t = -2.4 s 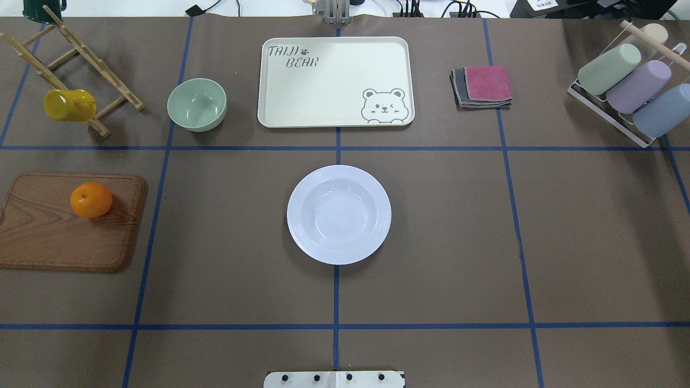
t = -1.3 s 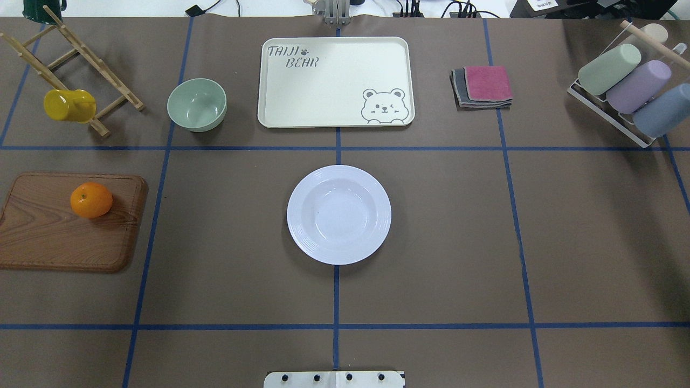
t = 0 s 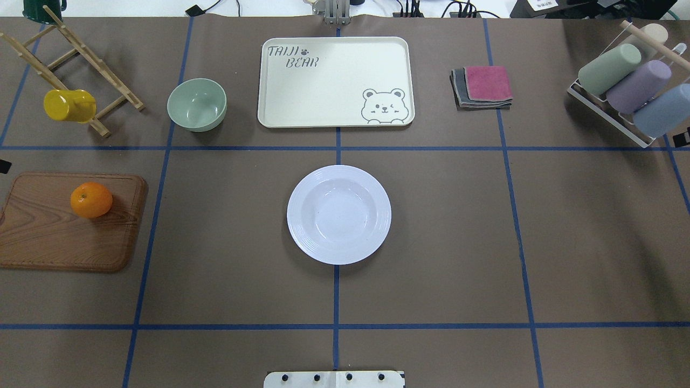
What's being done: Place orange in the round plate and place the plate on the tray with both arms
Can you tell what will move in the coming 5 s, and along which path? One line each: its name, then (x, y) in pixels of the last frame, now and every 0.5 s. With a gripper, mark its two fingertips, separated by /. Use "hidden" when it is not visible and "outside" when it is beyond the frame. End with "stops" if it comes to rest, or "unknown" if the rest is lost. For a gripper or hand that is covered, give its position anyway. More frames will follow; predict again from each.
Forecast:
orange: (92, 199) (92, 199) (92, 199) (92, 199) (90, 199) (109, 192) (186, 194) (295, 203) (345, 212) stops
robot's left gripper: outside/(4, 168) (37, 180)/(74, 192) (61, 188)/(97, 201) (77, 190)/(112, 202) (79, 191)/(112, 202) (99, 186)/(128, 196) (193, 182)/(225, 185) (291, 199)/(326, 197) (332, 211)/(365, 208) (331, 212)/(366, 210) (319, 196)/(360, 196)
robot's right gripper: (674, 142)/outside (666, 146)/outside (666, 147)/outside (665, 146)/outside (665, 146)/outside (664, 145)/outside (654, 147)/outside (647, 149)/(686, 142) stops

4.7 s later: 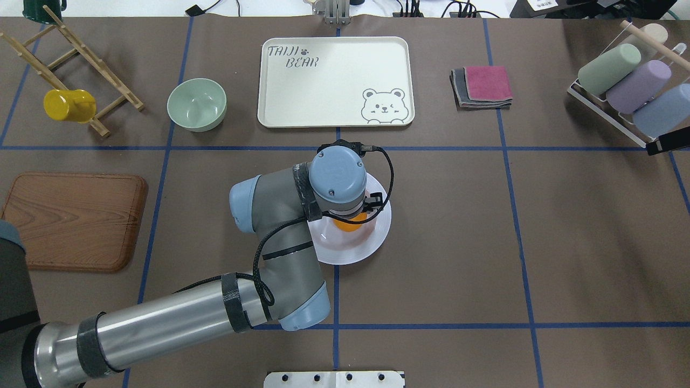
orange: (348, 214) (350, 214) (350, 213) (350, 213) (350, 213) (350, 213) (350, 213) (350, 213) (350, 213) (349, 209) (347, 193)
robot's left gripper: (330, 209)/(369, 207) (291, 187)/(332, 189) (164, 157)/(206, 173) outside/(26, 148) outside outside outside stops
robot's right gripper: (646, 150)/(685, 143) (627, 144)/(666, 140) (545, 147)/(583, 152) (473, 175)/(509, 193) (419, 200)/(449, 226) (384, 218)/(408, 248) (371, 222)/(389, 254) (382, 216)/(397, 244) (374, 213)/(385, 235) (370, 212)/(380, 232) (372, 215)/(376, 222)

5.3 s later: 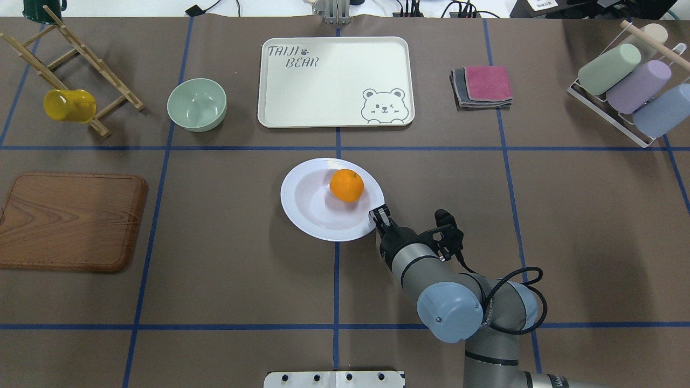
orange: (346, 185) (332, 166) (330, 136) (330, 110) (333, 52) (327, 60) (323, 67) stops
white round plate: (332, 199) (335, 183) (339, 149) (342, 119) (335, 61) (329, 68) (325, 77) stops
robot's right gripper: (371, 209)/(374, 214) (374, 188)/(374, 189) (380, 159)/(381, 161) (377, 110)/(377, 112) (364, 76)/(364, 78) (352, 84)/(353, 86) (347, 91)/(353, 107) (357, 96)/(383, 126) (424, 96)/(465, 111) (517, 94)/(564, 96) (644, 110)/outside

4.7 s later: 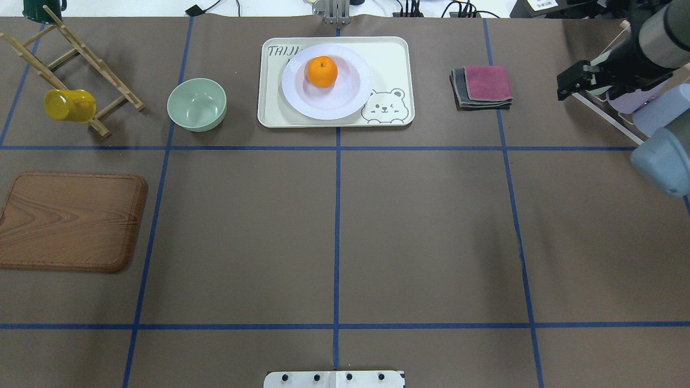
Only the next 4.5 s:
robot's right gripper: (559, 98)/(606, 97) outside outside outside outside outside outside outside outside outside

